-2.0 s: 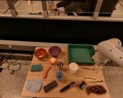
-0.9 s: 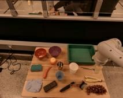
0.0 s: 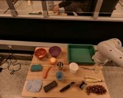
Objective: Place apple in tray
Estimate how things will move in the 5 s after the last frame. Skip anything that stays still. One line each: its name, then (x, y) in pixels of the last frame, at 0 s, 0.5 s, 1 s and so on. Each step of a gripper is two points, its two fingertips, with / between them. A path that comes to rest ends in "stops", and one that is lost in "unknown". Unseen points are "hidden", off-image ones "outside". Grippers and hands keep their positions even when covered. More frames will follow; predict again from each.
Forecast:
robot's right gripper: (96, 72)/(92, 58) (96, 72)/(92, 58) (96, 72)/(92, 58) (96, 72)/(92, 58) (96, 72)/(92, 58) (96, 72)/(92, 58) (96, 72)/(92, 58) (96, 72)/(92, 58) (96, 72)/(92, 58) (96, 72)/(92, 58) (90, 74)/(86, 60)

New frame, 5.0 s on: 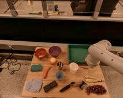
robot's right gripper: (90, 74)/(86, 60) (82, 75)/(77, 61) (74, 78)/(68, 64) (66, 80)/(60, 66) (58, 82)/(51, 68) (59, 82)/(52, 68) (55, 79)/(49, 66) (49, 74)/(42, 62) (47, 70)/(41, 59) (47, 68)/(42, 58) (47, 68)/(41, 58)

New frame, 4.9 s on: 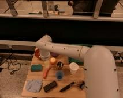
robot's right gripper: (47, 68)/(41, 58) (47, 68)/(42, 58) (46, 66)/(41, 56) (48, 65)/(44, 55) (49, 65)/(46, 55) (49, 65)/(46, 56) (50, 65)/(47, 56) (51, 65)/(48, 56) (51, 65)/(48, 56) (52, 65)/(49, 56) (53, 65)/(50, 56)

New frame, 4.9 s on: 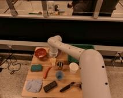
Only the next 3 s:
yellow-red apple: (53, 61) (53, 61) (53, 61) (53, 61) (53, 59) (53, 58) (53, 56)
robot's right gripper: (53, 65)/(50, 56) (53, 65)/(50, 56) (53, 64)/(50, 57) (53, 64)/(50, 58) (51, 62)/(50, 59) (50, 60)/(49, 59) (51, 56)/(50, 55)

